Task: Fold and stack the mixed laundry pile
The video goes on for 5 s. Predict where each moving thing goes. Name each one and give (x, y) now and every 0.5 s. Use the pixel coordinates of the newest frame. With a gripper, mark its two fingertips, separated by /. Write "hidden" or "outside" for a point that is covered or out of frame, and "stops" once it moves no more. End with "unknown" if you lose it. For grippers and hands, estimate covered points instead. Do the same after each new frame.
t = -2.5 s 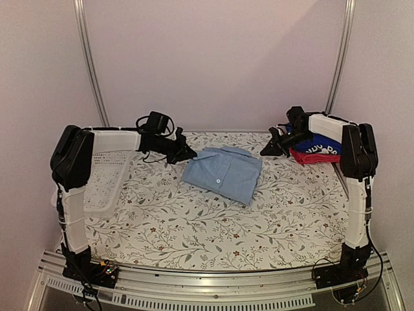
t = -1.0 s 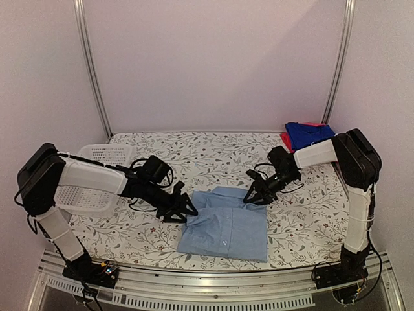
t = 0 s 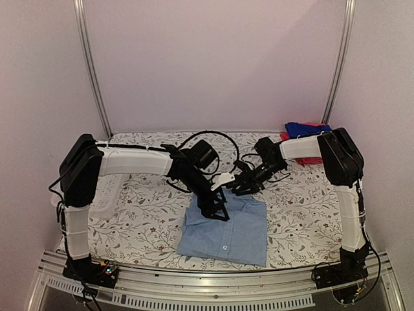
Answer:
light blue button-up shirt: (225, 228) (225, 228) (225, 229) (225, 228) (225, 223) (226, 220) (226, 219) stops
robot's left gripper: (225, 204)/(228, 220) (229, 205)/(229, 209) (223, 195)/(224, 211) (225, 209)/(226, 221) (226, 200)/(226, 200) (227, 195)/(228, 196) (229, 181)/(230, 183) (208, 177)/(214, 190) (178, 201)/(189, 200) (189, 202)/(197, 197) (197, 187)/(197, 187)
robot's right gripper: (233, 192)/(237, 194) (231, 197)/(235, 200) (231, 198)/(234, 201) (232, 200)/(235, 202) (232, 200)/(234, 203) (237, 190)/(242, 193) (252, 168)/(258, 172) (259, 183)/(266, 186) (266, 202)/(272, 207) (261, 198)/(266, 204) (261, 201)/(261, 202)

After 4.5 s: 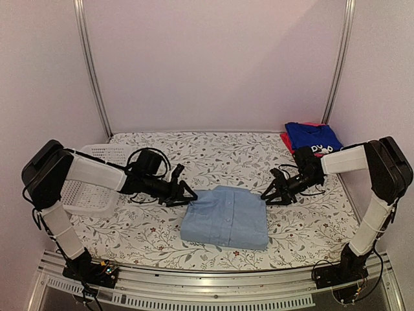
light blue button-up shirt: (226, 218) (226, 216) (227, 213) (230, 209) (233, 206) (236, 198) (237, 193) stops
robot's left gripper: (188, 202)/(197, 198) (197, 188)/(197, 188) (200, 180)/(200, 180) (202, 176)/(202, 176) (208, 172)/(208, 172) (201, 169)/(207, 166) (194, 130)/(204, 125) (220, 203)/(231, 197) (204, 167)/(219, 173) (261, 203)/(263, 217) (261, 218)/(261, 220)
robot's right gripper: (261, 198)/(266, 203) (261, 201)/(261, 202) (265, 197)/(265, 198) (267, 189)/(268, 189) (273, 189)/(273, 189) (268, 177)/(270, 178) (262, 145)/(270, 153) (244, 201)/(249, 212) (274, 181)/(278, 190) (282, 196)/(287, 209) (283, 198)/(289, 213)

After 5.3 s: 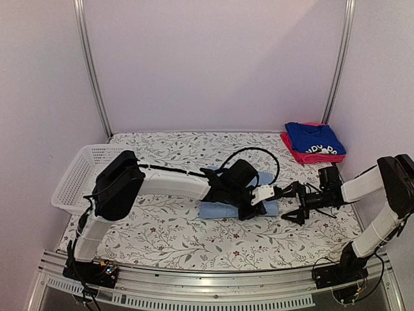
light blue button-up shirt: (238, 192) (240, 194) (247, 192) (283, 160) (290, 164) (235, 195) (224, 200) (214, 205) stops
robot's left gripper: (264, 212)/(264, 212) (268, 207)/(268, 207) (253, 189)/(259, 204) (204, 151)/(222, 162) (176, 157)/(196, 163) (151, 170)/(171, 167) (190, 192)/(209, 193) (183, 195)/(200, 194) (179, 180)/(189, 177) (179, 186)/(188, 185) (177, 186)/(185, 185)
robot's right gripper: (276, 196)/(282, 217) (263, 183)/(266, 197) (262, 184)/(262, 185) (299, 128)/(300, 128) (270, 153)/(272, 153) (191, 195)/(205, 192) (241, 157)/(248, 161) (232, 215)/(239, 216) (257, 172)/(263, 176) (247, 190)/(254, 194) (246, 191)/(248, 192)

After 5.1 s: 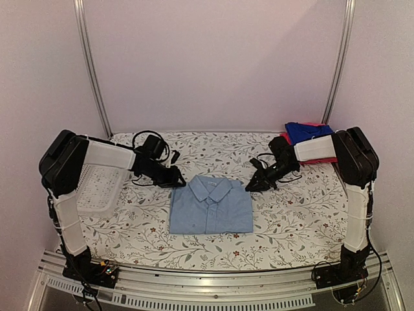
light blue button-up shirt: (211, 207) (209, 206) (208, 205) (208, 205) (207, 205) (207, 205) (206, 205) (227, 167) (259, 148) (285, 135) (299, 125)
robot's left gripper: (179, 185)/(185, 184) (176, 179)/(176, 179) (172, 188)/(172, 188) (201, 167)/(215, 177) (239, 217)/(245, 230) (239, 215)/(239, 215) (239, 213)/(239, 213) (206, 178)/(226, 195) (187, 189)/(209, 200) (191, 186)/(212, 198) (192, 187)/(212, 200)
robot's right gripper: (246, 190)/(247, 191) (241, 179)/(242, 179) (236, 183)/(238, 184) (253, 159)/(262, 166) (259, 184)/(267, 194) (246, 191)/(254, 206) (230, 197)/(231, 201) (241, 158)/(242, 158) (286, 143)/(287, 143) (300, 123)/(301, 123) (314, 109)/(315, 108)

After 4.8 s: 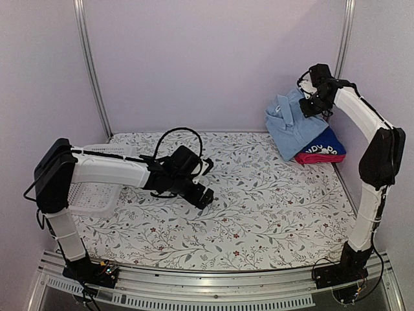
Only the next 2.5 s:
light blue button-up shirt: (293, 125) (308, 124) (313, 135) (316, 137) stops
robot's left gripper: (191, 187)/(212, 200) (192, 187)/(212, 200) (188, 185)/(209, 197) (183, 176)/(205, 185) (170, 154)/(192, 153) (180, 150)/(200, 148)
robot's right gripper: (307, 111)/(308, 111) (326, 110)/(327, 110) (334, 131)/(336, 131) (332, 128)/(345, 130) (314, 120)/(329, 124) (282, 120)/(299, 124)

